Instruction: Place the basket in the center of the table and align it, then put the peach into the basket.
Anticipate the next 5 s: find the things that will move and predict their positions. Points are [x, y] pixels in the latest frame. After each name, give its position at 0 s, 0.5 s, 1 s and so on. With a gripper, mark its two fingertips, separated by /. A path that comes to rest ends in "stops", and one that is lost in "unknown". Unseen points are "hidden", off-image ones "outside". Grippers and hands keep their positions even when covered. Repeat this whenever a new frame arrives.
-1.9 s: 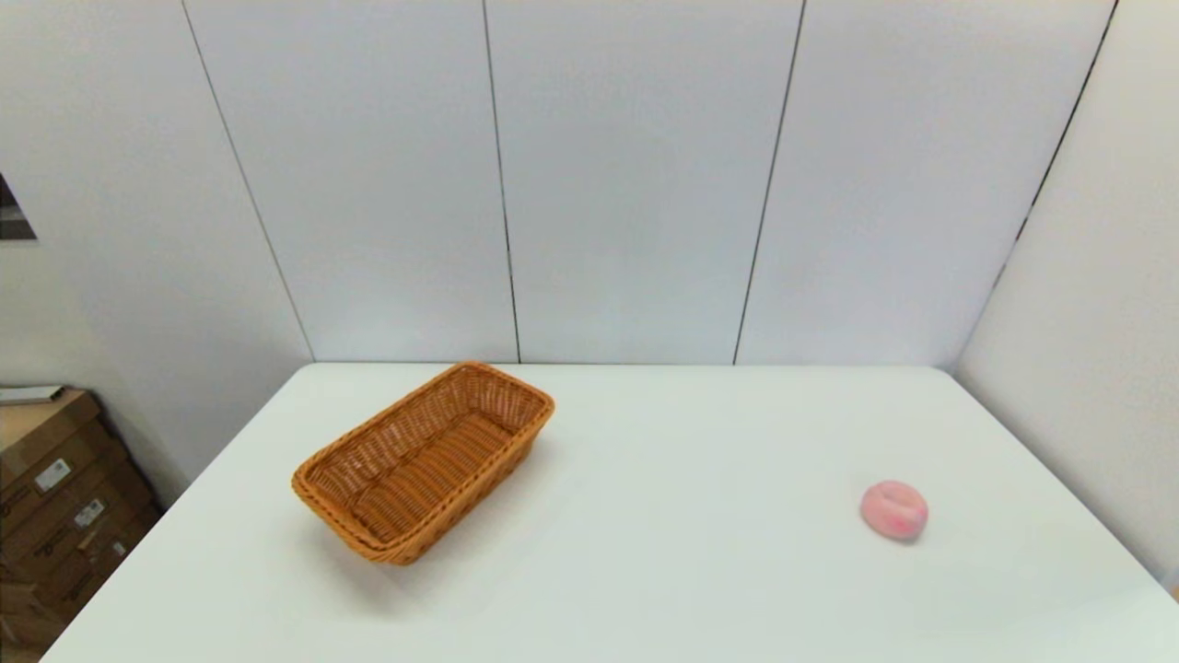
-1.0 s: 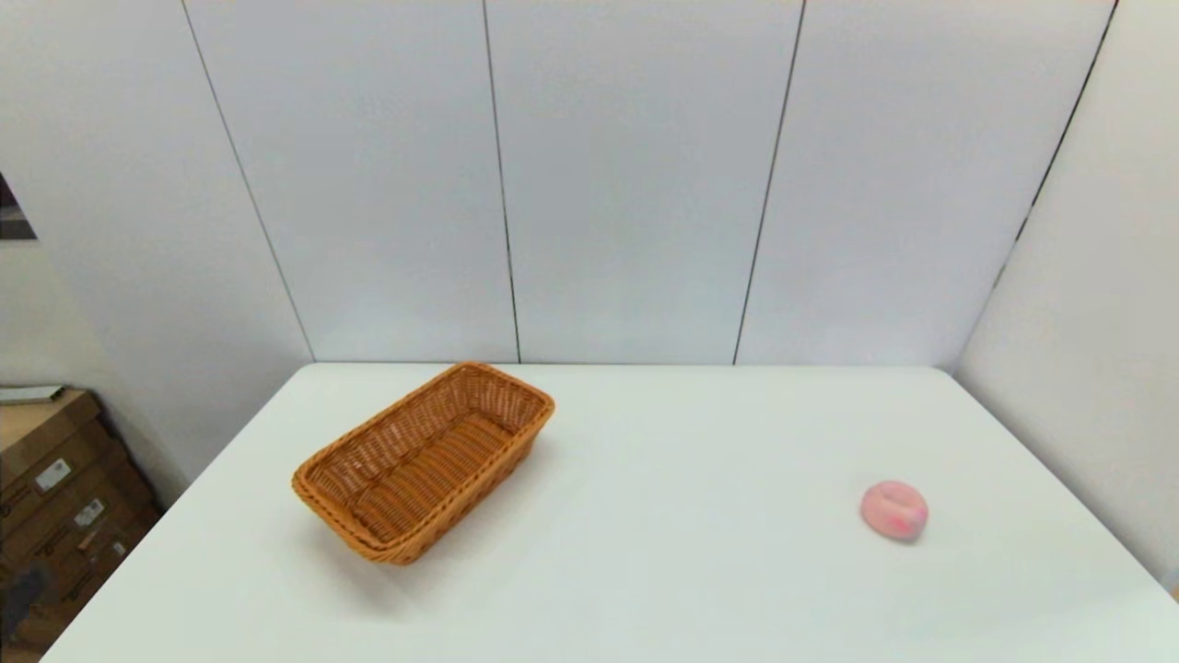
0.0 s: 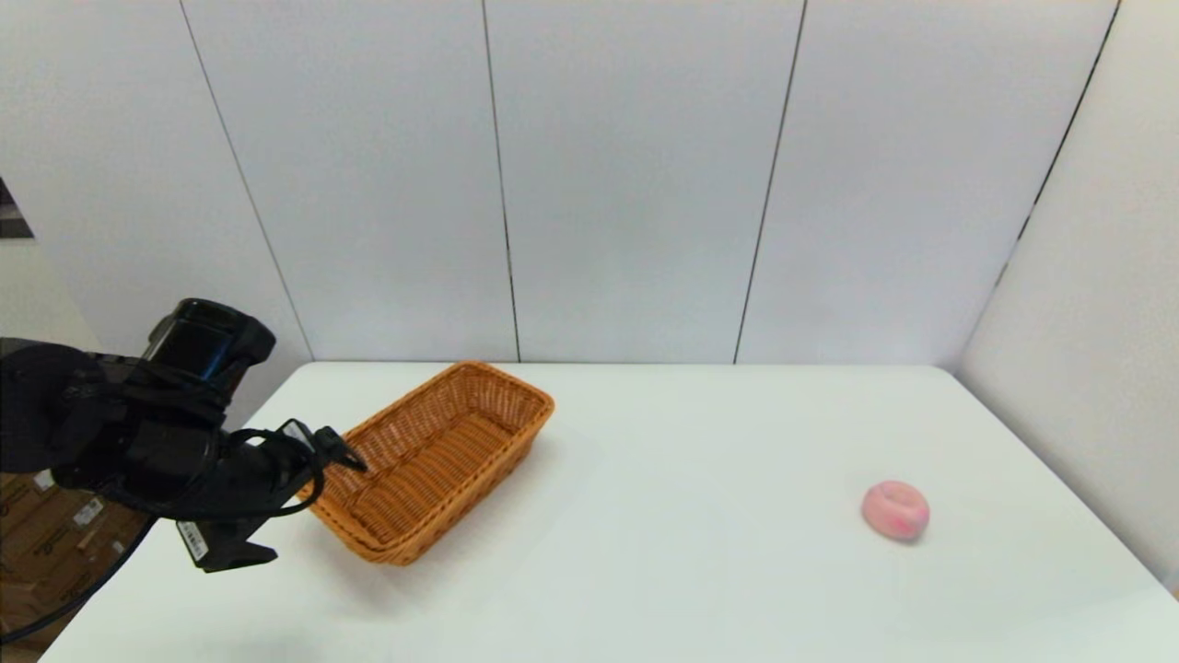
brown wicker basket: [426, 462] [426, 462] [426, 462] [426, 462] [432, 452] [440, 439] [499, 446] [585, 463] [658, 500] [672, 520] [674, 530]
robot's left gripper: [274, 557]/[358, 473] [307, 558]/[382, 480] [315, 563]/[383, 491] [323, 562]/[379, 503] [348, 536]/[357, 526] [348, 520]/[356, 511] [379, 463]/[388, 454] [456, 474]/[466, 467] [523, 509]/[533, 505] [538, 529]/[548, 527] [546, 529]/[555, 526]

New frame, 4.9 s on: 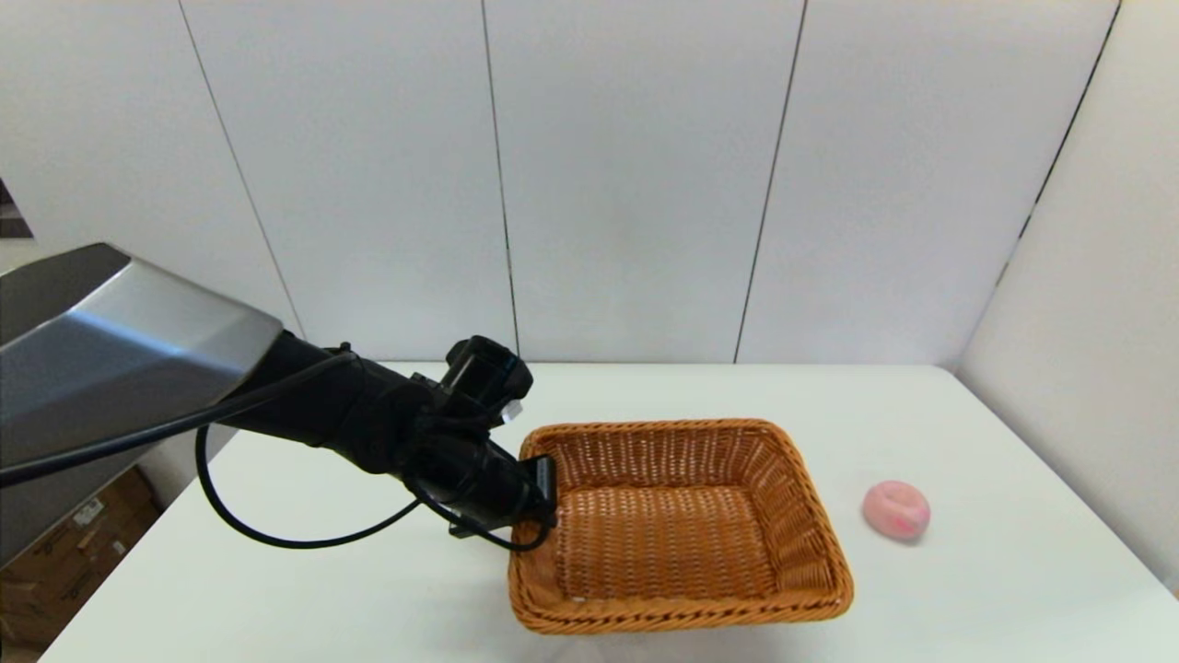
robot's left gripper: [546, 528]/[555, 525] [544, 538]/[554, 536] [535, 546]/[560, 540] [507, 516]/[566, 500] [374, 408]/[451, 373] [57, 386]/[128, 323] outside outside outside outside outside

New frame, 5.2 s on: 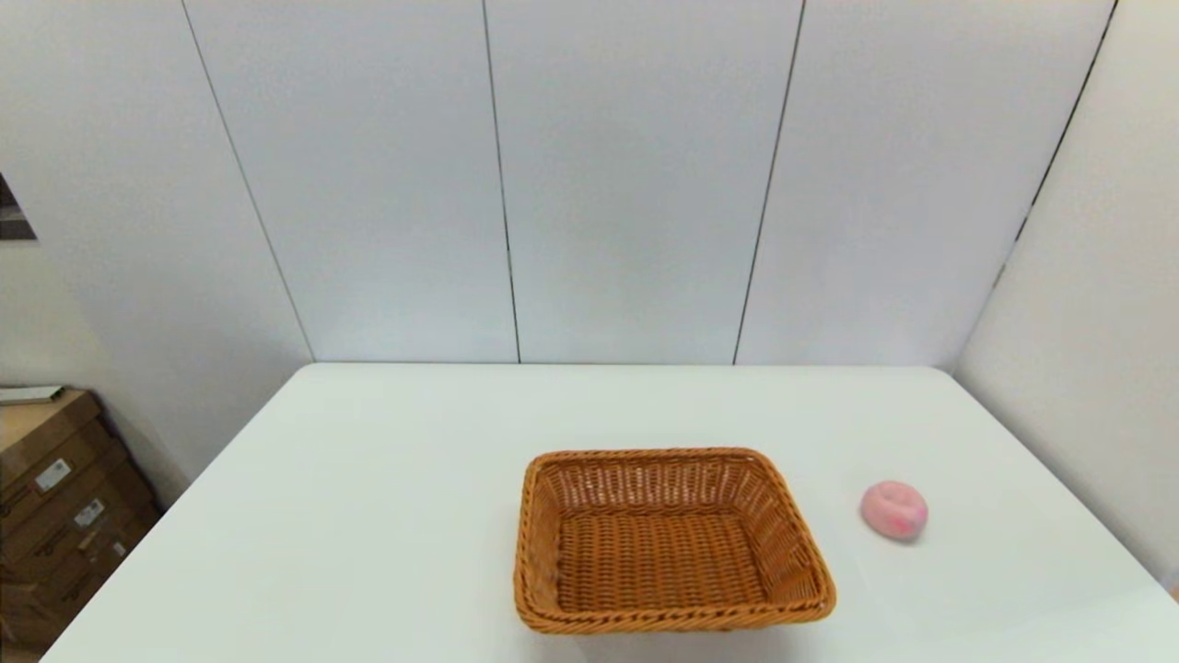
pink peach: [895, 510] [895, 510] [895, 510] [895, 510] [897, 511] [893, 509] [852, 494] [811, 479] [769, 485] [725, 510] [680, 535]
robot's right gripper: outside [972, 547]/[1080, 538] [891, 509]/[981, 505] [879, 515]/[964, 517] [880, 523]/[946, 525] [913, 527]/[916, 528] [920, 489]/[923, 489] [840, 456]/[843, 454] [758, 508]/[760, 506] [695, 521]/[697, 519] [669, 532]/[693, 515]

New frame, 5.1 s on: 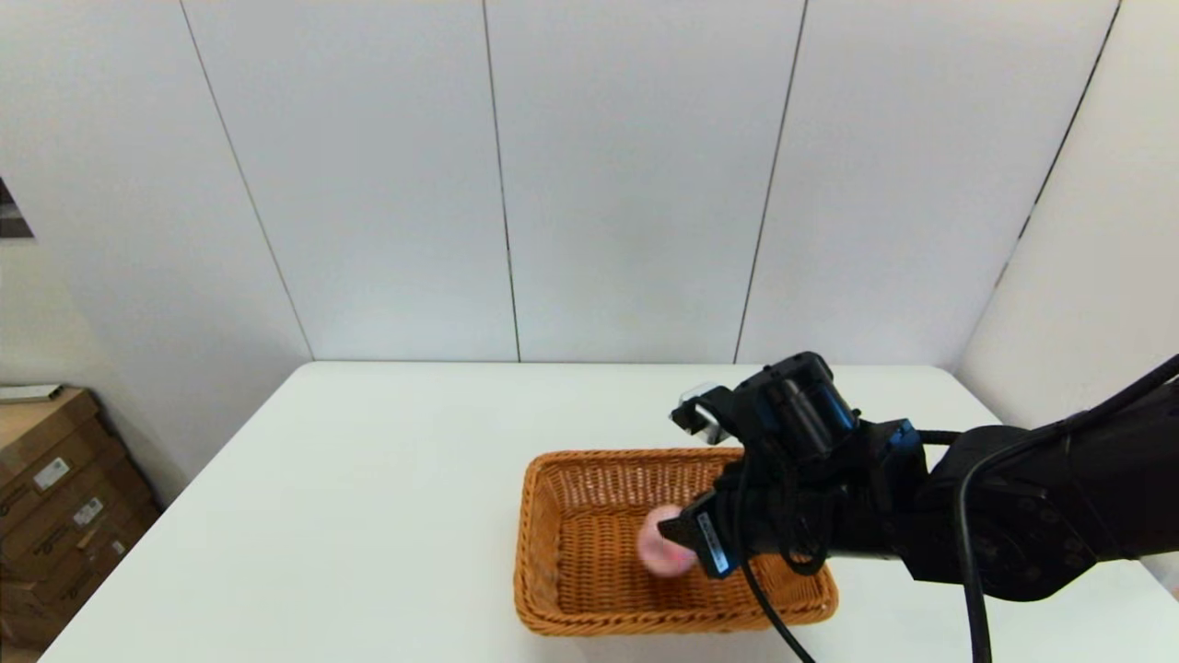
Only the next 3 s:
robot's right gripper: [663, 535]/[697, 511] [661, 506]/[721, 474] [783, 436]/[863, 397] [1118, 488]/outside outside outside outside

